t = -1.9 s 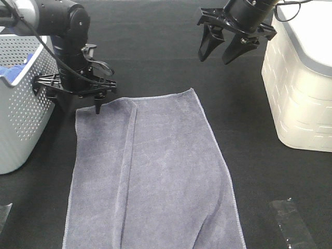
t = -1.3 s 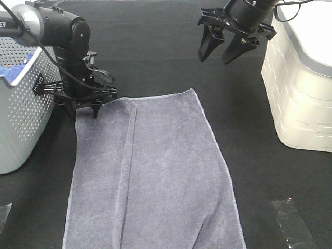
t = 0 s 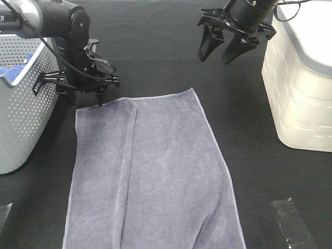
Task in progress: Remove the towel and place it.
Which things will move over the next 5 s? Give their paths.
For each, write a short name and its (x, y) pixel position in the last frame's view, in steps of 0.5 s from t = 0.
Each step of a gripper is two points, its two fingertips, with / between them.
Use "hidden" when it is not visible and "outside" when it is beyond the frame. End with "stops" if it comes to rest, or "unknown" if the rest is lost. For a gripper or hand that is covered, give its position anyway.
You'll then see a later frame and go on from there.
grey-purple towel: (150, 177) (150, 177) (151, 177) (151, 177) (151, 177) (151, 177) (151, 177) (151, 177) (153, 175) (161, 162) (167, 155)
left gripper: (73, 105)/(100, 106) (81, 111)/(93, 111) (86, 113)/(90, 113) (87, 111)/(90, 111) (87, 108)/(91, 108) (88, 108)/(92, 108) (89, 108)/(93, 108) (89, 108)/(93, 108) (89, 108)/(93, 108) (103, 85)/(106, 85) (116, 68)/(119, 67)
right gripper: (201, 61)/(225, 63) (201, 61)/(225, 63) (199, 65)/(221, 67) (192, 77)/(213, 77) (185, 89)/(204, 86) (183, 95)/(200, 92) (183, 98)/(200, 95) (188, 101)/(197, 100) (199, 95)/(201, 95) (220, 68)/(223, 68) (223, 44)/(226, 44)

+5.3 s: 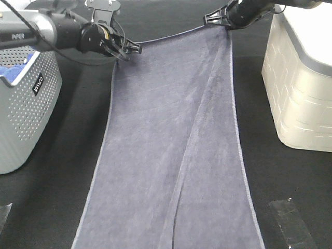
grey-purple towel: (171, 150) (170, 151) (169, 160) stops
left gripper: (125, 56)/(128, 55) (119, 48)/(122, 47) (119, 48)/(122, 47) (123, 56)/(126, 56) (116, 57)/(129, 54) (115, 38)/(129, 37) outside outside outside outside outside
right gripper: (226, 29)/(229, 29) (222, 35)/(225, 36) (217, 49)/(220, 50) (215, 62)/(219, 63) (208, 72)/(220, 68) (219, 36)/(232, 32) outside outside outside outside outside

